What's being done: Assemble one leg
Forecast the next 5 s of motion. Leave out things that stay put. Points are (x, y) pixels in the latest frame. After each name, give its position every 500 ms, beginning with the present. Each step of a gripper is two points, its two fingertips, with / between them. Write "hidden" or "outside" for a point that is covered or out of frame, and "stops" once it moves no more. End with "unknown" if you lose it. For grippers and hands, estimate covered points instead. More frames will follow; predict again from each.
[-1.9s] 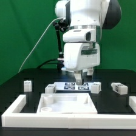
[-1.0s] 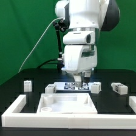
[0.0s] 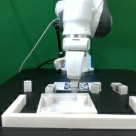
white square tabletop: (67, 105) (67, 105) (67, 105) (67, 105) (67, 105) (65, 104) (63, 104) (70, 105) (71, 105) (82, 105) (93, 105)
gripper: (74, 92)/(75, 88) (68, 94)/(69, 90) (69, 95)/(69, 91) (69, 101)/(70, 95) (70, 100)/(70, 96) (70, 98)/(70, 98) (70, 98)/(70, 98) (75, 99)/(75, 98) (76, 99)/(76, 98) (92, 99)/(92, 98) (95, 99)/(94, 98)

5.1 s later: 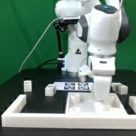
white square tabletop: (95, 105) (101, 105) (107, 106) (109, 106) stops
gripper: (97, 99)/(97, 98) (110, 99)/(109, 98) (110, 102)/(108, 96) (111, 104)/(108, 94) (112, 93)/(109, 85) (111, 82)/(110, 75) (102, 82)/(112, 78) (109, 81)/(125, 79) (109, 80)/(124, 79) (111, 84)/(126, 81) (114, 84)/(128, 82)

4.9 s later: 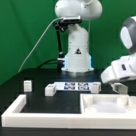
white table leg with tags: (120, 88) (120, 88) (120, 88) (122, 88) (122, 84) (121, 71) (122, 70) (124, 69) (126, 72) (128, 76) (129, 81)
gripper: (113, 83)/(127, 81) (115, 87)/(129, 85) (114, 89)/(128, 87) (118, 89)/(124, 88) (118, 87)/(124, 86) (116, 69)/(123, 68) (118, 72)/(125, 71) (120, 70)/(127, 69) (120, 75)/(127, 74) (122, 76)/(129, 75) (125, 86)/(133, 85)

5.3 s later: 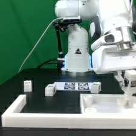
white square tabletop: (109, 106) (109, 106) (109, 106) (108, 105) (106, 105) stops
white table leg with tags: (130, 84) (132, 89) (133, 93) (133, 96) (130, 98) stops
gripper: (126, 86)/(134, 85) (130, 92)/outside (129, 95)/outside (130, 100)/outside (123, 100)/(132, 99) (119, 101)/(135, 100) (118, 102)/outside (121, 88)/outside (120, 93)/outside (121, 94)/outside (125, 94)/(135, 91)

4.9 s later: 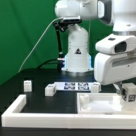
white square tabletop: (105, 105) (106, 105) (109, 104) stops
white table leg with tags: (129, 98) (130, 98) (132, 98) stops
gripper: (123, 95)/outside (126, 94)/(134, 91) (126, 93)/outside (128, 92)/outside (132, 92)/outside (125, 92)/outside (123, 94)/outside (125, 95)/outside (129, 94)/outside (127, 95)/outside (129, 94)/outside

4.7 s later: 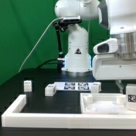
gripper: (127, 94)/outside (131, 94)/outside (130, 93)/outside (124, 93)/outside (123, 95)/outside (124, 96)/outside (129, 95)/outside (127, 94)/outside (128, 94)/outside (130, 94)/(135, 96) (127, 92)/outside

